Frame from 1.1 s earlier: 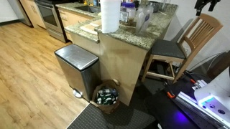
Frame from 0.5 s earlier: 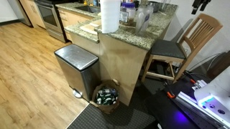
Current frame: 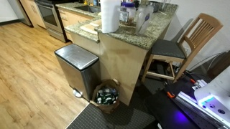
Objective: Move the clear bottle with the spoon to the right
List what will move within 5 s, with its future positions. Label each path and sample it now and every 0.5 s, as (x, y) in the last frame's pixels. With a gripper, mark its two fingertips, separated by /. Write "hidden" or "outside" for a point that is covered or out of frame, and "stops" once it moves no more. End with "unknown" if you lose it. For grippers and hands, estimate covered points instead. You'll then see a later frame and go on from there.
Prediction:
gripper: outside outside outside outside outside outside (164, 5)/outside (164, 5)/outside (159, 14)/(149, 9) (158, 15)/(148, 11) (154, 15)/(150, 14)

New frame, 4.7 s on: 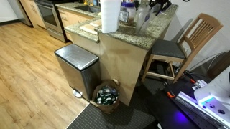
clear plastic bottle with spoon: (143, 20) (143, 20) (148, 12) (152, 5) (155, 1) hidden hidden (159, 6) (156, 12) stops
gripper: (156, 15)/(149, 12) (152, 15)/(151, 15) (157, 8)/(155, 8) outside outside outside outside (168, 4)/(167, 4) (164, 10)/(164, 9) (165, 8)/(161, 5) outside

